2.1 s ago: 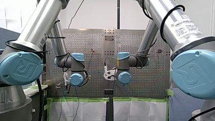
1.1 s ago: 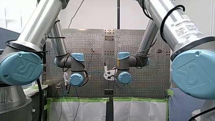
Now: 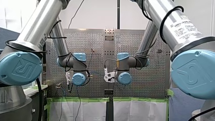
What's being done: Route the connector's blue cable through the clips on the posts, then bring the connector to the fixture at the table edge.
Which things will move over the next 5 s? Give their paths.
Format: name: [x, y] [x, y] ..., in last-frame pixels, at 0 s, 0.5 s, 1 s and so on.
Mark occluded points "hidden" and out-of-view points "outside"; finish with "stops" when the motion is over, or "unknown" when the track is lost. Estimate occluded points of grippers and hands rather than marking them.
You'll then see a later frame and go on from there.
blue cable with connector: [78, 91] [78, 91] [79, 90] [80, 88] [80, 84] [81, 82] [80, 80] [79, 79] stops
robot's left gripper: [86, 73] [86, 73] [89, 73] [88, 65] [86, 58] [88, 53] [85, 53] [83, 51] stops
robot's right gripper: [116, 74] [116, 74] [114, 75] [113, 69] [116, 56] [118, 54] [118, 52] [117, 50] [118, 50] stops

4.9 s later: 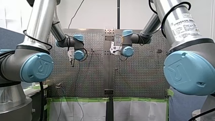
blue cable with connector: [78, 79] [79, 79] [79, 79] [79, 79] [79, 79] [80, 79] [81, 79] [82, 79] [83, 79] [85, 79] [86, 79]
robot's left gripper: [84, 51] [84, 51] [84, 50] [83, 51] [84, 51] [84, 51] [84, 53] [85, 53] [85, 54] [87, 56] [88, 51]

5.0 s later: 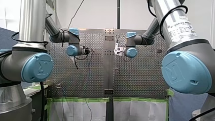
robot's left gripper: [88, 51] [91, 51] [91, 51] [89, 51] [87, 50] [88, 50] [89, 50] [88, 50] [88, 51] [94, 48] [98, 50]

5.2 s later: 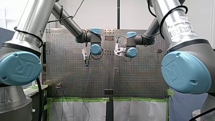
robot's left gripper: [98, 51] [100, 49] [100, 51] [99, 50] [99, 50] [99, 51] [99, 51] [99, 51] [100, 55] [102, 58] [103, 61]
robot's right gripper: [123, 52] [123, 52] [123, 52] [123, 52] [122, 53] [123, 53] [123, 53] [123, 53] [124, 58] [127, 62] [129, 65]

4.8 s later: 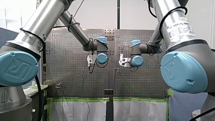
blue cable with connector: [83, 81] [84, 82] [84, 82] [85, 83] [86, 83] [86, 83] stops
robot's left gripper: [103, 59] [104, 66] [106, 67] [107, 69] [109, 70] [111, 69] [111, 70] [111, 69] [110, 71] [109, 68] [108, 68]
robot's right gripper: [129, 64] [131, 66] [132, 69] [132, 70] [134, 69] [135, 71] [137, 70] [138, 70] [138, 69] [138, 68] [139, 67]

